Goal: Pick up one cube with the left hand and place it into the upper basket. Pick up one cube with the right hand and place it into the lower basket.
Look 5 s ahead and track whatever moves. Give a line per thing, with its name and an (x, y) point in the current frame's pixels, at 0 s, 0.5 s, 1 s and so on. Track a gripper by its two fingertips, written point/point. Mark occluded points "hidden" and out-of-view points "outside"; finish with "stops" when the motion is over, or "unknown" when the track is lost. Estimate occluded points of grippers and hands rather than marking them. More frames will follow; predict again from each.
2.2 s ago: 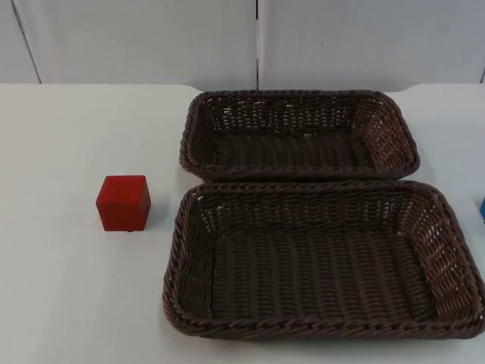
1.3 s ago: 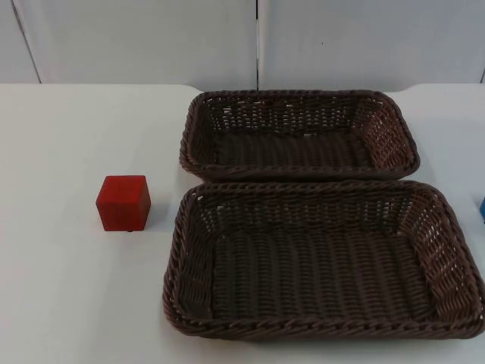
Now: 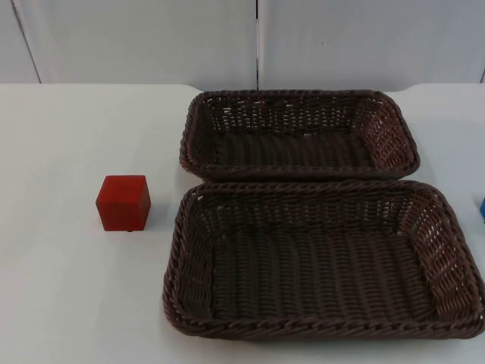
red cube: (124, 202) (124, 202) (124, 202) (124, 202) (124, 202) (124, 202) (124, 202) (121, 202) (113, 164) (98, 85) (86, 40)
robot's left gripper: outside outside/(37, 25) (41, 81)/(111, 79) (66, 142)/(129, 140) (87, 165)/(147, 164) (88, 190)/(147, 189) (92, 206)/(150, 203) (94, 208)/(150, 205) (109, 198)/(141, 194) (87, 68)/(123, 63) (79, 50)/(117, 45)

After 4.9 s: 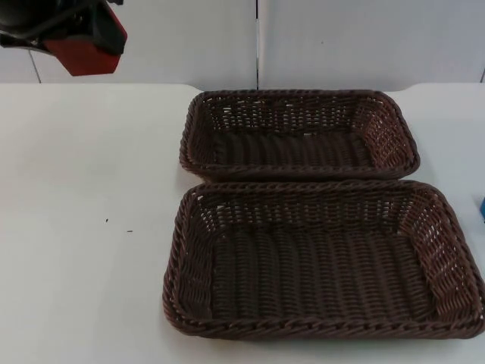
red cube: (86, 39) (86, 40) (86, 39) (109, 29) (205, 26) (257, 45) (264, 83) (263, 118) (264, 134) (269, 134) (271, 133)
robot's left gripper: (80, 49)/(117, 44) (79, 50)/(117, 45) (79, 50)/(117, 45) (95, 34)/(132, 29) (211, 25)/(245, 21) (259, 46)/(291, 47) (260, 89)/(290, 91) (258, 124)/(286, 127) (257, 136)/(285, 139) (255, 135)/(292, 139) (259, 73)/(300, 75)

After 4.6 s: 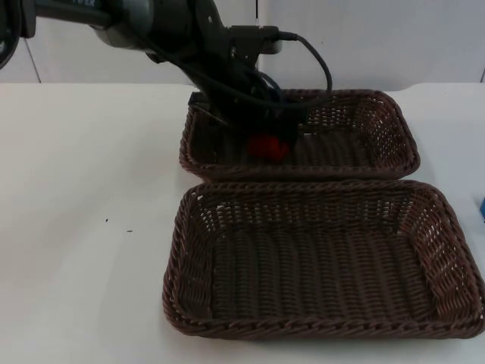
robot's left gripper: (256, 131)/(293, 135) (259, 44)/(301, 46) (246, 4)/(290, 9) outside outside outside outside outside outside outside outside

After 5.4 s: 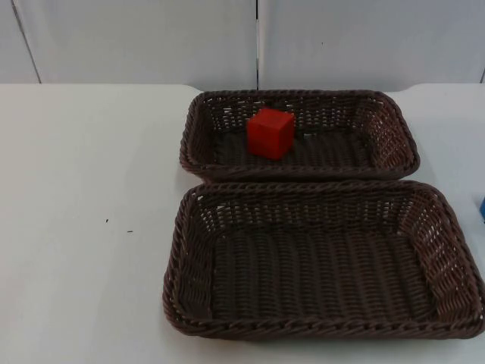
robot's right gripper: outside outside outside outside outside outside outside (483, 195)/outside (480, 213)/outside outside outside

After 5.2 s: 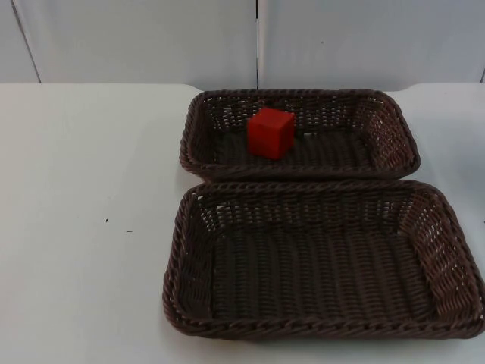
blue cube: hidden hidden hidden hidden hidden (391, 116) (374, 160) (358, 206) (348, 238) (347, 248) (344, 254)
robot's right gripper: outside outside outside outside (434, 101)/(472, 94) (367, 129)/(403, 115) (355, 170)/(390, 155) (331, 224)/(362, 209) (325, 256)/(355, 240) (326, 262)/(356, 246) (324, 262)/(356, 243)

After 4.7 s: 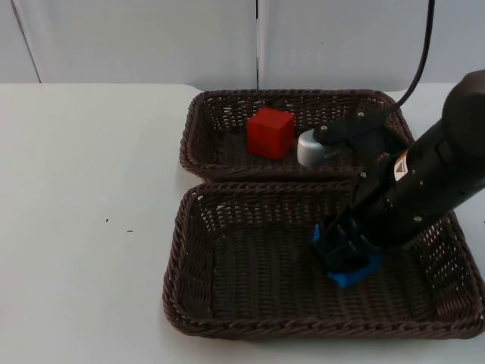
robot's right gripper: (326, 263)/(356, 246) (323, 260)/(355, 242) (327, 212)/(361, 195) (377, 79)/(418, 64) outside outside outside outside outside outside outside

